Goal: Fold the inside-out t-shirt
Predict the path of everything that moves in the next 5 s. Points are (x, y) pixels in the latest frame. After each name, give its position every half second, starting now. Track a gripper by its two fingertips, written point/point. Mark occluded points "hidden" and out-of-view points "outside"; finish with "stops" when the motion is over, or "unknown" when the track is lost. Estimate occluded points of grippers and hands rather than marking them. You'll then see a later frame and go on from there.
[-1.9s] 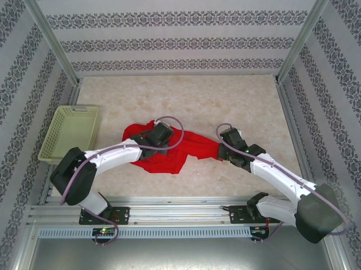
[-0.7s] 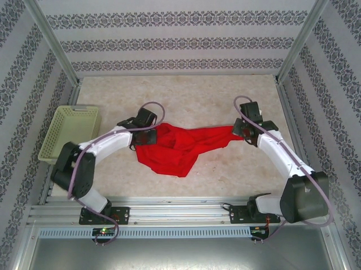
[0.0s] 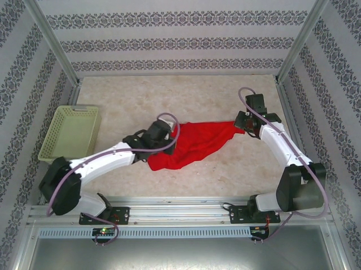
robot's left gripper: (173, 142)/(173, 142) (161, 140)/(175, 143) (153, 146)/(163, 146) (165, 146)/(165, 146) (150, 133)/(157, 134) (175, 151)/(184, 155) (173, 140)/(182, 143) (181, 145)/(182, 146) (175, 156)/(175, 156) (177, 157)/(177, 157) (173, 158)/(178, 161)
robot's right gripper: (242, 123)/(242, 123) (220, 130)/(232, 133) (185, 146)/(196, 148) (196, 137)/(197, 137) (204, 137)/(204, 137) (192, 134)/(192, 134) (193, 135)/(193, 135) (197, 137)/(198, 138) (205, 135)/(213, 138) (185, 153)/(198, 148) (186, 150)/(186, 149)

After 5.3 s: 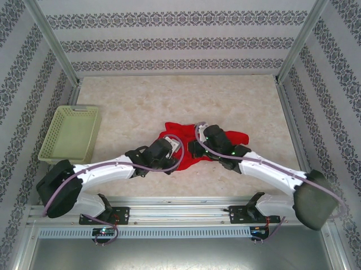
robot's left gripper: (172, 159)/(177, 162) (170, 163)/(170, 163) (175, 161)/(183, 168) (177, 150)/(182, 152) (179, 143)/(179, 143) (175, 142)/(175, 142) (175, 142)/(175, 142) (174, 142)/(174, 142) (172, 141)/(172, 141) (165, 137)/(169, 138) (170, 149)/(178, 153)
robot's right gripper: (189, 145)/(189, 145) (203, 138)/(204, 138) (192, 138)/(193, 138) (192, 140)/(193, 140) (197, 139)/(200, 139) (188, 143)/(197, 140) (177, 156)/(182, 154) (179, 146)/(186, 145) (183, 145)/(183, 145) stops

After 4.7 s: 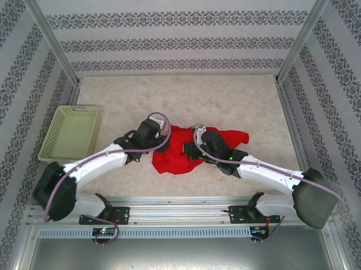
robot's left gripper: (162, 139)/(168, 140) (171, 150)/(177, 154) (171, 145)/(171, 145) (164, 140)/(164, 140) (156, 144)/(156, 144) (151, 133)/(151, 133) (154, 135)/(154, 135) (152, 134)/(152, 134) (159, 153)/(162, 153) (157, 152)/(166, 154) (163, 156)/(171, 157)
robot's right gripper: (183, 146)/(183, 146) (180, 148)/(180, 148) (182, 146)/(182, 146) (184, 143)/(194, 140) (199, 150)/(208, 148) (220, 131)/(220, 131) (187, 150)/(198, 150) (216, 129)/(216, 129) (210, 136)/(211, 136) (200, 138)/(200, 137) (198, 138)/(199, 138)

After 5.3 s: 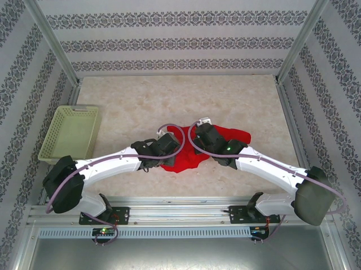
robot's left gripper: (166, 155)/(172, 156) (168, 150)/(168, 150) (139, 136)/(139, 136) (162, 144)/(162, 144) (155, 144)/(163, 145) (148, 158)/(154, 159) (158, 158)/(162, 159) (164, 154)/(165, 154) (153, 138)/(153, 138) (141, 139)/(141, 139) (148, 146)/(148, 146)
robot's right gripper: (198, 138)/(198, 138) (203, 138)/(203, 138) (218, 131)/(218, 131) (205, 131)/(205, 131) (203, 134)/(203, 134) (202, 135)/(202, 135) (202, 135)/(202, 135) (204, 135)/(204, 135) (218, 128)/(218, 128) (223, 120)/(223, 120) (226, 114)/(226, 114)

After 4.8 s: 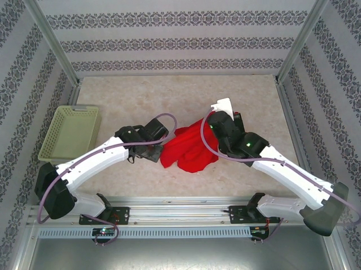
red t-shirt: (199, 143) (188, 140) (179, 145) (174, 147) (173, 145) (175, 145) (183, 154) (188, 148) stops
robot's left gripper: (154, 152)/(154, 152) (132, 131)/(132, 131) (106, 139)/(106, 139) (109, 142)/(109, 142) (106, 138)/(106, 138) (83, 134)/(83, 134) (102, 132)/(102, 132) (111, 121)/(118, 118) (124, 144)/(134, 141) (137, 146)/(142, 144) (141, 141)/(141, 141)
robot's right gripper: (227, 114)/(227, 114) (219, 114)/(219, 114) (200, 136)/(213, 133) (223, 144)/(236, 146) (228, 142)/(228, 142) (257, 135)/(257, 135) (252, 143)/(252, 143) (250, 134)/(258, 136) (226, 149)/(235, 153) (217, 149)/(225, 153) (223, 147)/(223, 147)

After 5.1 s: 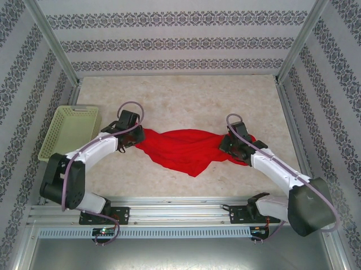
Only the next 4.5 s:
red t-shirt: (188, 148) (176, 127) (166, 102) (159, 110) (145, 93) (144, 106) (158, 123) (164, 125) (171, 129) (188, 135)
robot's left gripper: (140, 137)/(140, 137) (107, 81)/(107, 81) (80, 74)/(80, 74) (120, 94)/(120, 94) (42, 60)/(42, 60) (154, 126)/(154, 126) (193, 155)/(198, 156) (145, 123)/(156, 120) (136, 149)/(146, 145) (172, 157)/(182, 157)
robot's right gripper: (224, 145)/(225, 145) (235, 94)/(235, 94) (240, 71)/(240, 71) (206, 101)/(206, 101) (200, 28)/(200, 28) (182, 80)/(182, 80) (201, 83)/(206, 85) (201, 108)/(210, 110) (196, 146)/(203, 148) (225, 140)/(235, 146)

